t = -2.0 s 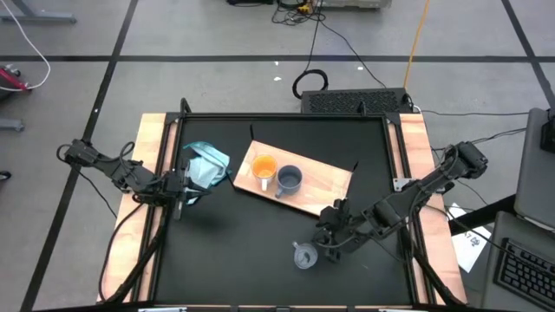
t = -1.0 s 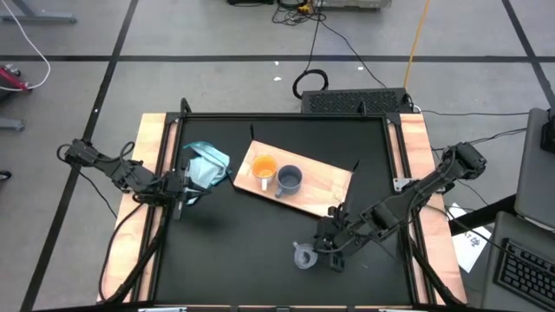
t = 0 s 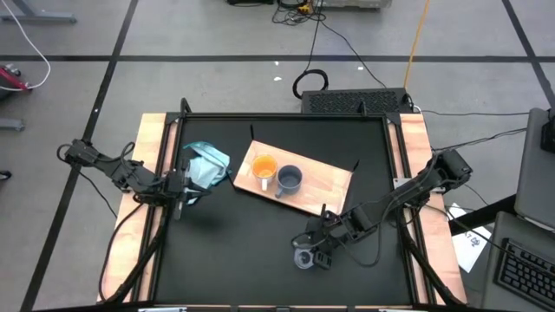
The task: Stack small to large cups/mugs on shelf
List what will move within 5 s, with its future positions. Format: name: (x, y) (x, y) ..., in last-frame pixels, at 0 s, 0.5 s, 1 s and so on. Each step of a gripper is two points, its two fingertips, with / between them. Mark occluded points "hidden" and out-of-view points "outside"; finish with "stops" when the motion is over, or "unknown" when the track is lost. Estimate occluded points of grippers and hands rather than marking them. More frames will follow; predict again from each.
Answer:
small clear plastic cup: (304, 256) (308, 258) (311, 258) (314, 257) stops
right gripper: (304, 256)/(317, 263) (307, 258)/(320, 262) (310, 259)/(324, 260) (313, 258)/(327, 255) (316, 258)/(329, 251) (316, 259)/(329, 252) (317, 259)/(330, 252) (317, 258)/(330, 255) (316, 257)/(330, 258) (316, 257)/(329, 261) (316, 257)/(328, 264)

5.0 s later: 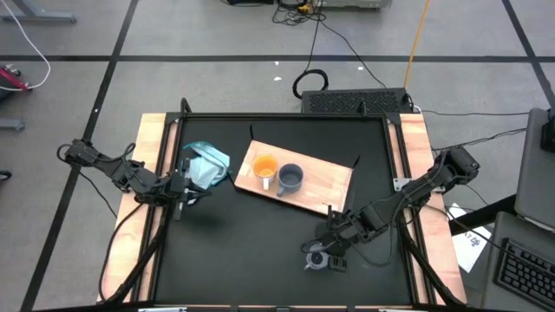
small clear plastic cup: (317, 257) (317, 257) (317, 257) (316, 257) (314, 256) (316, 251) (317, 234) (316, 218) (314, 204) (316, 200) (318, 198)
right gripper: (316, 257)/(328, 264) (315, 257)/(327, 264) (317, 258)/(326, 262) (315, 257)/(325, 257) (313, 255)/(323, 255) (315, 250)/(325, 250) (316, 234)/(326, 234) (316, 217)/(326, 217) (315, 201)/(325, 201) (317, 196)/(326, 197) (319, 193)/(329, 195)

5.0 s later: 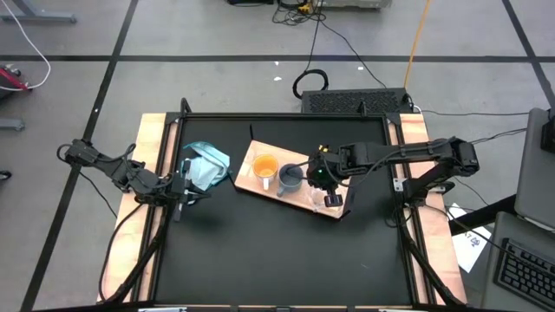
right gripper: (319, 193)/(329, 195) (320, 194)/(329, 196) (320, 195)/(329, 196) (318, 194)/(329, 196) (317, 194)/(331, 197) (316, 192)/(331, 195) (315, 190)/(332, 193) (315, 187)/(332, 191) (311, 176)/(330, 180) (301, 169)/(320, 174) (293, 170)/(309, 176)

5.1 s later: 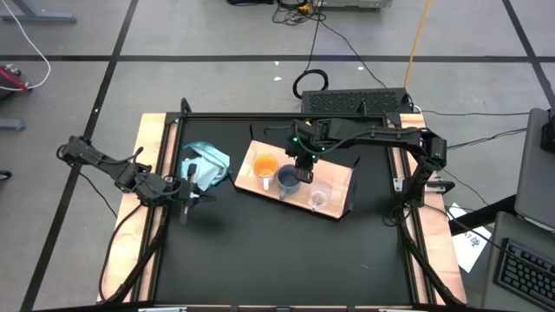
left gripper: (217, 198)/(217, 199) (217, 198)/(217, 199) (217, 198)/(217, 199) (216, 198)/(216, 200) (216, 199)/(216, 201) (216, 199)/(216, 201) (216, 199)/(216, 201) (217, 199)/(217, 201) (222, 203)/(222, 205) (228, 208)/(228, 210) (223, 216)/(223, 218)
right gripper: (291, 171)/(307, 176) (290, 173)/(304, 178) (291, 174)/(301, 178) (292, 177)/(302, 180) (292, 179)/(302, 182) (292, 179)/(302, 183) (292, 177)/(300, 183) (291, 175)/(298, 184) (298, 184)/(302, 190) (306, 195)/(308, 199) (323, 196)/(324, 199)

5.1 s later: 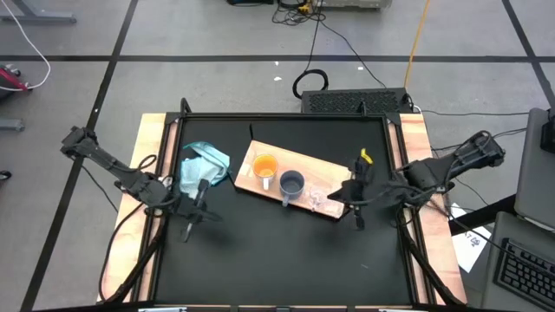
left gripper: (222, 218)/(221, 220) (205, 195)/(205, 197) (200, 188)/(200, 190) (202, 188)/(202, 190) (207, 188)/(207, 190) (212, 187)/(212, 188) (217, 185)/(217, 187) (219, 187)/(219, 189) (221, 193)/(221, 194) stops
right gripper: (327, 196)/(328, 198) (343, 192)/(344, 195) (351, 195)/(352, 198) (358, 197)/(359, 199) (360, 199)/(361, 202) (361, 203)/(362, 205) stops

